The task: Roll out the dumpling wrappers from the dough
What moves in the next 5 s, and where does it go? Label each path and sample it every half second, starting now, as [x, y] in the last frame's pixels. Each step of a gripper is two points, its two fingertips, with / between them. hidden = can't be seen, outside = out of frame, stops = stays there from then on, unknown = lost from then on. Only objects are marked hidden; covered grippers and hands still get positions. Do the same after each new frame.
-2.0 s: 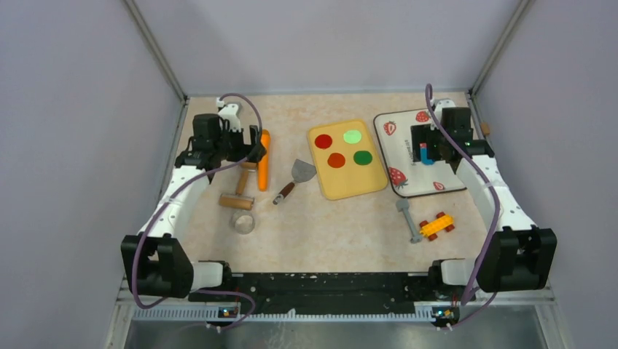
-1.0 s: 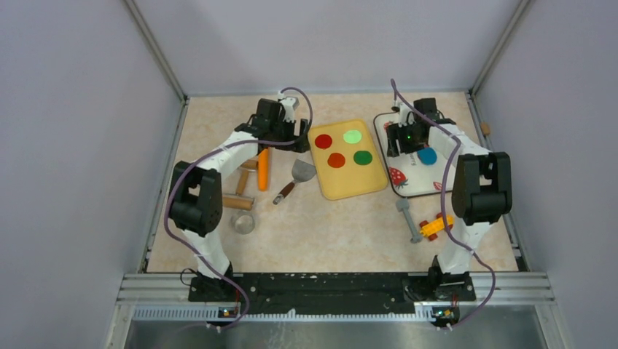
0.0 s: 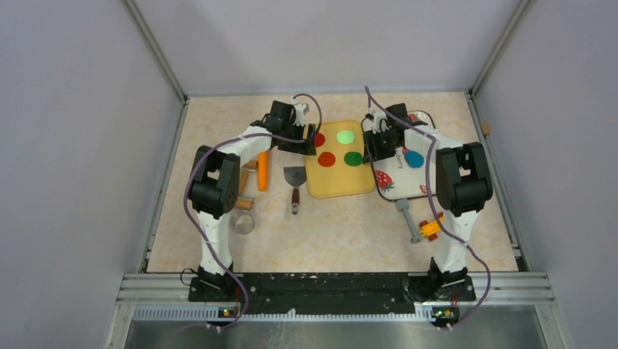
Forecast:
wooden dough roller: [240, 187] [240, 187] [240, 187] [240, 187] [240, 187] [238, 186] [238, 186] [255, 178] [274, 170] [293, 161] [333, 163]
blue dough piece: [413, 159] [403, 162] [399, 164] [399, 164] [399, 164] hidden hidden hidden hidden [397, 196] [397, 196]
white strawberry-print tray: [407, 156] [397, 160] [393, 161] [393, 161] [393, 161] [393, 161] [394, 163] [393, 171] [392, 180] [391, 189] [391, 190]
yellow board: [339, 159] [327, 160] [323, 161] [323, 161] [323, 161] [323, 161] [323, 161] [321, 162] stops
dark red dough disc: [317, 140] [306, 140] stops
orange-red dough disc: [326, 159] [315, 160] [310, 161] [310, 161] [310, 161] [310, 161] [310, 161] [309, 162] [308, 162] [307, 163] hidden
light green dough disc: [346, 137] [335, 138] [331, 139] [331, 139] [331, 139] [331, 139] [331, 139] [331, 141] [332, 142] [332, 144] hidden
dark green dough disc: [353, 158] [342, 160] [337, 161] [337, 161] [337, 161] [337, 161] [337, 161] [336, 163] stops
metal scraper with wooden handle: [295, 187] [288, 188] [286, 189] [286, 189] [286, 189] [286, 189] [286, 189] [283, 189] [280, 190] stops
grey plastic bolt-like tool: [408, 221] [408, 223] [408, 225] [408, 225] [408, 225] [408, 225] [410, 227] [409, 234] [407, 242] [405, 250] [405, 251]
yellow toy car with red wheels: [436, 226] [436, 226] [436, 226] [436, 226] [436, 226] [436, 226] [436, 226] [437, 229] [438, 233] stops
robot's left gripper: [297, 150]/[315, 153] [276, 156]/[294, 159] [263, 136]/[284, 143] [234, 176]/[254, 183] [231, 182]/[246, 186] [239, 186]/[244, 187] [240, 185]/[245, 186] [241, 182]/[246, 184] [243, 184]/[248, 186] [290, 156]/[293, 160] [338, 159]/[340, 165]
robot's right gripper: [363, 163]/[372, 160] [349, 167]/[357, 164] [360, 164]/[375, 154] [372, 170]/[388, 160] [379, 166]/[394, 159] [381, 183]/[382, 182] [372, 203]/[373, 202] [357, 213]/[358, 212] [355, 208]/[356, 205] [353, 133]/[367, 128] [344, 149]/[356, 149]

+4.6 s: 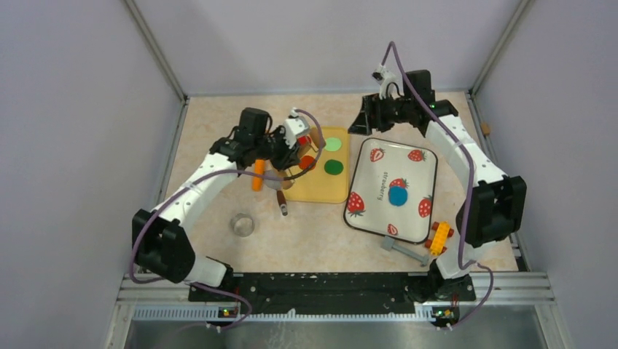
wooden dough roller: [295, 160] [339, 163] [381, 168] [414, 188] [412, 193] [403, 196] [402, 179] [406, 182] [416, 186] [414, 187] [424, 181]
robot's left gripper: [297, 156]/[300, 161] [342, 160]/[344, 165] [388, 167]/[389, 172] [417, 181]/[418, 186] [416, 189]/[417, 193] [404, 190]/[405, 195] [398, 161]/[400, 166] [408, 176]/[410, 181] [416, 179]/[418, 183] [414, 182]/[416, 186] [424, 178]/[426, 182]
robot's right gripper: [348, 131]/[362, 127] [347, 153]/[358, 154] [393, 165]/[399, 166] [425, 181]/[431, 181] [426, 191]/[432, 190] [413, 192]/[420, 192] [408, 161]/[414, 160] [417, 177]/[424, 176] [423, 177]/[430, 176] [422, 180]/[429, 180] [429, 176]/[437, 175]

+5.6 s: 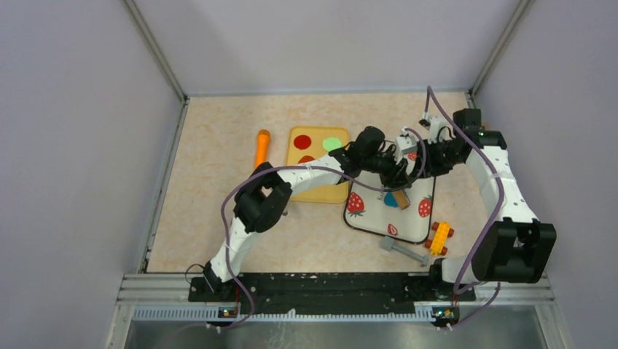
wooden dough roller: [411, 185] [418, 183] [417, 181] [408, 182] [412, 178] [405, 179] [401, 178] [409, 178] [418, 168] [422, 169] [423, 177]
robot's left gripper: [409, 179]/[411, 183] [417, 179]/[418, 183] [418, 170]/[420, 174] [402, 181]/[404, 185] [415, 174]/[416, 178] [401, 177]/[403, 181] [396, 176]/[398, 180] [409, 175]/[411, 179] [408, 170]/[409, 174] [422, 168]/[424, 172] [420, 173]/[422, 176]
robot's right gripper: [414, 176]/[421, 175] [420, 176]/[427, 174] [420, 167]/[427, 165] [406, 178]/[413, 176] [416, 170]/[423, 169] [405, 173]/[412, 172] [398, 171]/[405, 170] [412, 171]/[419, 170] [410, 165]/[416, 164] [424, 163]/[432, 162] [423, 168]/[430, 166]

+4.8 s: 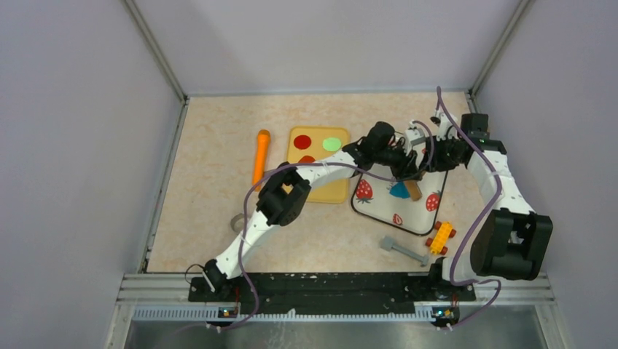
wooden dough roller: [421, 177] [426, 176] [432, 170] [423, 176] [433, 175] [427, 183] [415, 182] [406, 177] stops
robot's left gripper: [419, 173]/[420, 177] [424, 172]/[426, 176] [429, 164]/[431, 168] [417, 172]/[419, 176] [424, 169]/[424, 169] [381, 168]/[386, 182] [390, 172]/[390, 193] [403, 173]/[402, 189] [411, 179]/[411, 183] [405, 178]/[405, 185] [404, 178]/[404, 185]
robot's right gripper: [422, 168]/[429, 167] [427, 167]/[434, 166] [431, 161]/[439, 159] [421, 169]/[428, 168] [428, 170]/[435, 167] [427, 176]/[433, 172] [408, 170]/[412, 163] [400, 173]/[403, 165] [404, 179]/[407, 170] [409, 183]/[413, 168] [404, 182]/[408, 170]

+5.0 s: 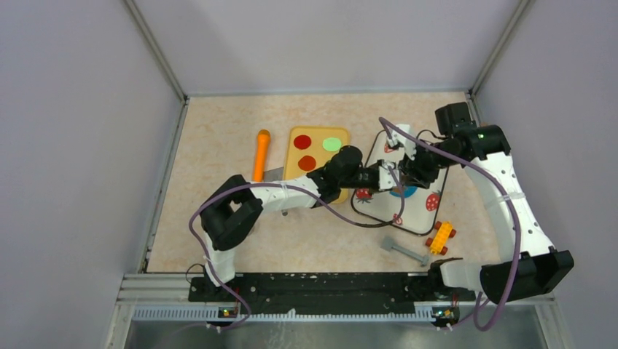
wooden dough roller: [409, 176] [409, 175] [408, 176] [407, 177] [407, 160] [413, 175] [411, 183] [406, 169] [410, 158] [407, 176] [402, 161]
robot's left gripper: [403, 179]/[404, 185] [399, 174]/[400, 192] [353, 183]/[360, 198] [335, 179]/[346, 187] [324, 171]/[335, 177] [315, 165]/[326, 173] [307, 180]/[317, 188] [300, 173]/[311, 180] [294, 167]/[306, 174] [290, 165]/[303, 171] [284, 162]/[297, 167]
robot's right gripper: [405, 183]/[409, 170] [410, 182]/[412, 174] [412, 178]/[411, 170] [411, 182]/[410, 174] [413, 165]/[414, 157] [425, 176]/[425, 168] [420, 190]/[420, 182] [415, 171]/[415, 164] [419, 160]/[421, 152] [415, 184]/[415, 176] [410, 166]/[411, 159]

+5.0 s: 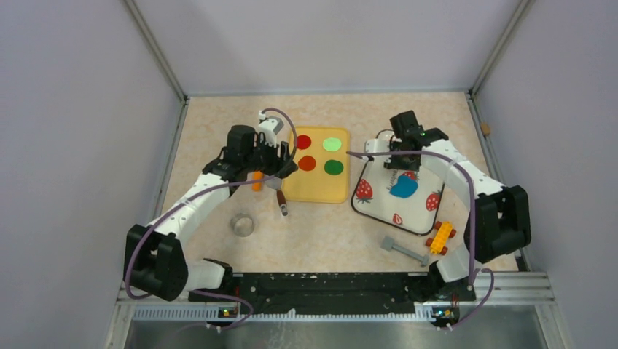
wooden dough roller: [402, 160] [400, 164] [403, 183] [408, 185] [410, 193] [407, 182] [406, 182] [406, 183] [408, 186] stops
robot's right gripper: [410, 164]/[411, 157] [410, 173]/[410, 165] [414, 183]/[413, 175] [421, 194]/[420, 186] [423, 193]/[422, 186] [418, 182]/[418, 174] [420, 187]/[419, 180] [420, 189]/[420, 181] [422, 194]/[421, 186] stops

